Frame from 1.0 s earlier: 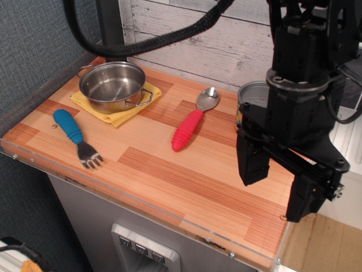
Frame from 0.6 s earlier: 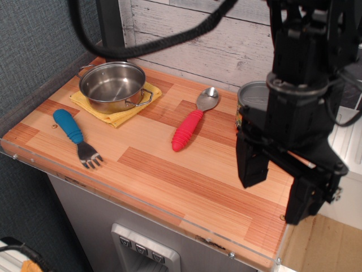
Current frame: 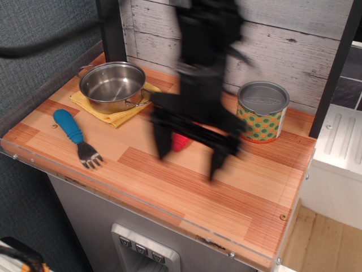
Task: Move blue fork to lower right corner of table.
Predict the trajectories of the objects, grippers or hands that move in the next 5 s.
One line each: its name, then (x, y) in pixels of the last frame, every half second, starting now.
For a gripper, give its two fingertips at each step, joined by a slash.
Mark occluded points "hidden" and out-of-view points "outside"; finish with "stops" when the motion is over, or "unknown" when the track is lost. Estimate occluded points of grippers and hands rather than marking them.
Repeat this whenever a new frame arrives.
fork with blue handle: (77, 138) (77, 138) (77, 138) (77, 138) (77, 138) (76, 138) (71, 140) (70, 129) (68, 112) (123, 116) (194, 136)
black robot gripper: (162, 159)/(212, 180) (88, 129)/(139, 135) (51, 125)/(98, 121) (48, 128)/(92, 121) (51, 140)/(93, 130) (53, 146)/(89, 136) (61, 143)/(79, 138) (60, 134)/(78, 127) (57, 118)/(76, 110) (113, 119)/(134, 115) (184, 131)/(208, 133)

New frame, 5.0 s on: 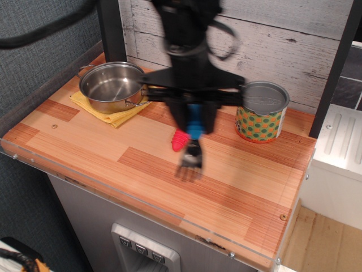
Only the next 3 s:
fork with blue handle: (194, 136) (231, 154) (257, 169) (259, 177) (260, 186) (261, 191) (261, 191)
black robot gripper: (184, 131)/(208, 133) (222, 149)/(245, 153) (248, 166)/(271, 172) (250, 175)/(273, 180) (251, 184)/(273, 190) (241, 176)/(283, 189) (236, 159)/(282, 176)

